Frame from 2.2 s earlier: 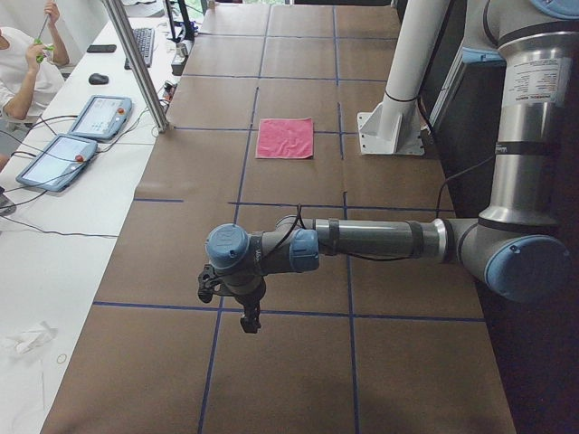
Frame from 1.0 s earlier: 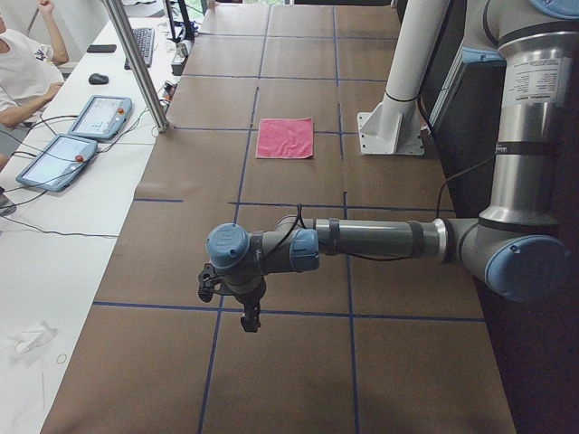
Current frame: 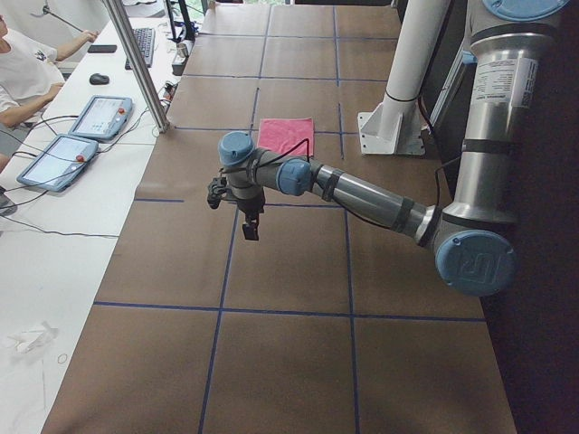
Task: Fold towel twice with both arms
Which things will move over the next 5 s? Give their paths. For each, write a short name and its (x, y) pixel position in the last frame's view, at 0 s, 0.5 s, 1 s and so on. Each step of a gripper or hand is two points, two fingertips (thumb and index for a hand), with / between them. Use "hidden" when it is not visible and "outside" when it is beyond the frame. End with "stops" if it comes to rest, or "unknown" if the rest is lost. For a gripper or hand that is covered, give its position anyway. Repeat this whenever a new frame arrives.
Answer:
reacher stick with green handle: (65, 22) (77, 18) (68, 21) (73, 22) (74, 24) (76, 22) (79, 19) (78, 17) (62, 18) (64, 16) (67, 13)
hand on the right: (88, 34)/(96, 34) (77, 33)/(83, 35) (67, 18)/(71, 16) (70, 20)/(76, 18) (72, 23)/(79, 22) (73, 24)/(79, 22) (74, 24)/(79, 22) (73, 24)/(78, 21) (66, 18)/(71, 14) stops
robot's left gripper: (256, 239)/(261, 214) (278, 178)/(278, 158) (301, 153)/(297, 137) (305, 155)/(300, 142) (308, 157)/(304, 147) (309, 158)/(306, 149) (311, 160)/(307, 152) (311, 160)/(309, 154) (310, 156)/(310, 156) stops
robot's right gripper: outside (277, 6)/(278, 1) (271, 28)/(275, 24) (274, 48)/(280, 44) (276, 57)/(282, 53) (276, 58)/(282, 53) (276, 58)/(282, 53) (276, 58)/(282, 53) (277, 60)/(283, 56) (284, 81)/(291, 76) (303, 107)/(309, 100)

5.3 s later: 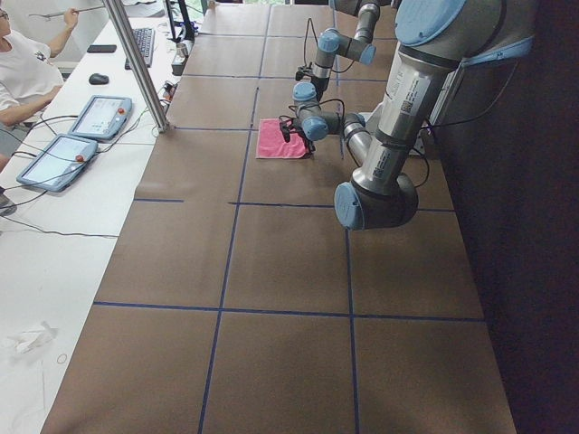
pink and grey towel: (284, 138) (284, 138) (284, 138) (282, 138) (280, 138) (277, 138) (273, 138) (271, 139) (269, 140) stops
reacher stick with green handle: (69, 12) (72, 14) (75, 17) (76, 18) (75, 17) (74, 17) (73, 18) (74, 20) (77, 20) stops
hand on the right: (66, 14)/(72, 10) (67, 13)/(72, 10) (68, 13)/(72, 10) (66, 12)/(71, 9) (64, 12)/(70, 9) (64, 12)/(70, 8) (66, 13)/(71, 9) (66, 10)/(70, 6) (71, 15)/(76, 11) (76, 21)/(83, 18) (79, 23)/(87, 22)
robot's left gripper: (309, 154)/(309, 154) (309, 155)/(309, 155) (309, 155)/(309, 155) (309, 155)/(309, 155) (306, 154)/(306, 154) (295, 150)/(295, 150) (288, 147)/(288, 147) (282, 152)/(282, 152) (275, 150)/(275, 149) (264, 151)/(264, 151) (251, 161)/(246, 148)
robot's right gripper: (310, 117)/(315, 108) (309, 122)/(314, 114) (307, 123)/(312, 116) (309, 121)/(310, 120) (307, 119)/(307, 119) (298, 114)/(298, 114) (287, 116)/(287, 115) (280, 114)/(280, 114) (275, 112)/(275, 112) (262, 112)/(262, 112) (245, 110)/(252, 106)

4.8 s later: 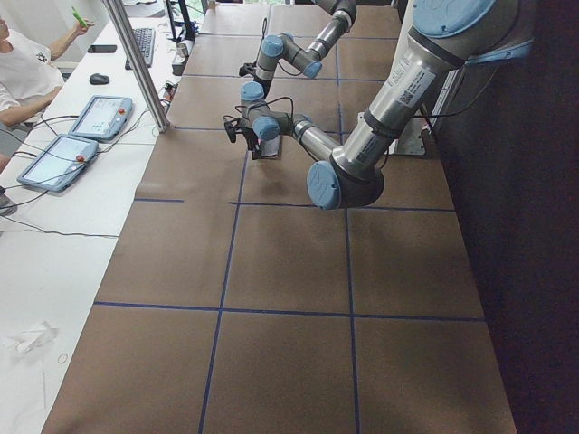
pink and grey towel: (267, 140) (266, 140) (265, 140) (265, 140) (265, 140) (265, 140) (265, 137) (264, 132) (266, 128) (270, 123) (272, 121)
reacher stick with green handle: (82, 22) (80, 18) (80, 16) (83, 16) (86, 16) (65, 15) (66, 17) (71, 18) (74, 19) stops
hand on the right: (80, 24)/(88, 23) (78, 22)/(85, 21) (77, 21)/(84, 19) (78, 20)/(84, 19) (79, 20)/(84, 18) (71, 16)/(76, 13) (67, 13)/(72, 10) (63, 10)/(69, 7) (64, 10)/(69, 7) (68, 13)/(74, 12) (72, 17)/(78, 16)
robot's left gripper: (254, 159)/(251, 151) (254, 156)/(248, 140) (272, 151)/(263, 137) (282, 155)/(274, 143) (282, 158)/(275, 148) (280, 159)/(275, 151) (276, 152)/(276, 151) (272, 132)/(271, 132) (269, 114)/(269, 114) (278, 112)/(278, 112) (279, 110)/(277, 105)
robot's right gripper: (252, 113)/(255, 111) (239, 103)/(249, 96) (239, 85)/(250, 79) (245, 73)/(254, 66) (245, 72)/(255, 65) (246, 72)/(255, 65) (247, 72)/(256, 64) (257, 66)/(265, 58) (274, 58)/(279, 50) (279, 56)/(283, 48) (279, 56)/(283, 48)

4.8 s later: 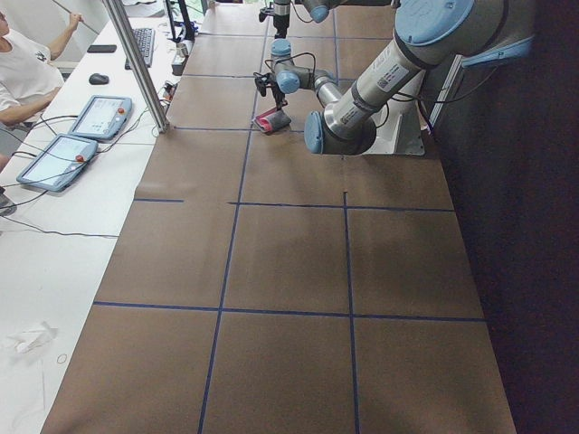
hand on the right: (71, 15)/(77, 14) (72, 18)/(77, 16) (67, 14)/(71, 11) (65, 12)/(68, 9) (72, 14)/(77, 11) (79, 18)/(86, 17) (86, 24)/(95, 26) outside outside outside outside
robot's left gripper: (280, 111)/(279, 109) (276, 107)/(270, 96) (263, 110)/(254, 94) (253, 144)/(249, 125) (240, 197)/(243, 176) (234, 265)/(242, 238) (240, 325)/(248, 292) (255, 334)/(260, 299) stops
robot's right gripper: (279, 56)/(283, 48) (279, 56)/(283, 47) (276, 46)/(279, 38) (274, 20)/(274, 11) (284, 2)/outside outside stops

